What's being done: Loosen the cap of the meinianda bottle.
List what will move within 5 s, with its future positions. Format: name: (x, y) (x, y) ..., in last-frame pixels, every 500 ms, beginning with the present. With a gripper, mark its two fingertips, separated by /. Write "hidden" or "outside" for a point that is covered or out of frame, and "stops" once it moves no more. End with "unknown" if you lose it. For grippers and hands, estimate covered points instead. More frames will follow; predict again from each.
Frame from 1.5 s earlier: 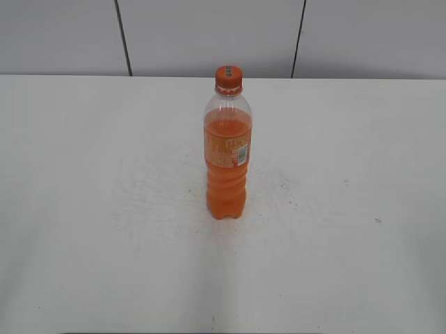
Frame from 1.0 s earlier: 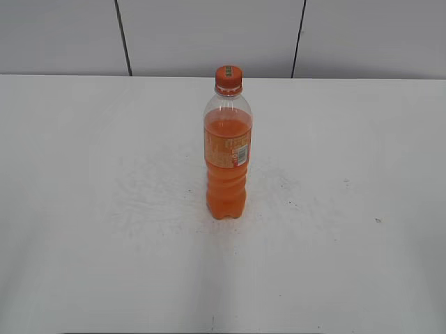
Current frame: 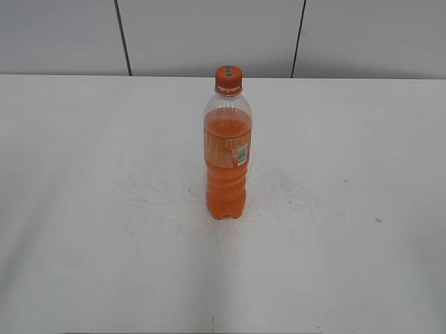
robot's left gripper: outside outside (31, 76)/(68, 83) (133, 117)/(153, 139) (172, 150)/(184, 179) (221, 149)/(228, 178) (246, 153)/(252, 180) (246, 154)/(252, 173) stops

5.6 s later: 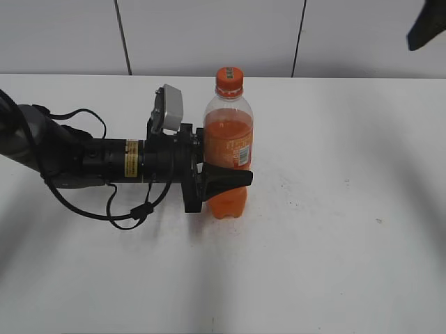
orange bottle cap: (229, 78) (229, 78) (229, 78) (229, 78) (229, 78) (229, 78) (228, 79) (230, 79) (245, 73) (281, 57) (348, 55)
robot's right gripper: (418, 47)/outside (292, 39)/(330, 44) (233, 53)/(270, 59) (212, 68)/(249, 71) (218, 76)/(253, 78) (219, 77)/(242, 79) (219, 83)/(235, 73) (228, 91)/(234, 74) (233, 74)/(239, 56) (276, 56)/(290, 43) (390, 102)/(408, 98)

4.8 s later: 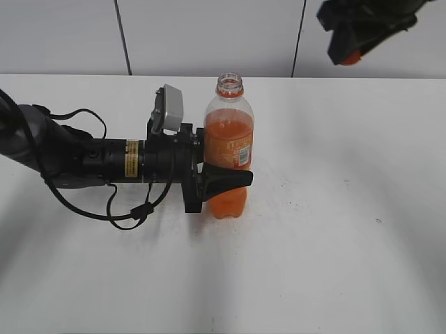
orange bottle cap: (348, 55) hidden (442, 182) (434, 196) (418, 201) stops
robot's left gripper: (246, 151)/(252, 171) (246, 151)/(252, 171) (246, 151)/(252, 170) (246, 151)/(252, 170) (246, 151)/(252, 170) (245, 147)/(254, 173) (248, 93)/(256, 125) outside/(243, 12) outside/(70, 6) outside/(35, 140) outside
robot's right gripper: (344, 59)/(361, 53) (421, 147)/(439, 145) (435, 184)/outside (425, 200)/(442, 200) (415, 199)/outside (417, 191)/outside (425, 170)/outside (443, 147)/outside outside outside outside

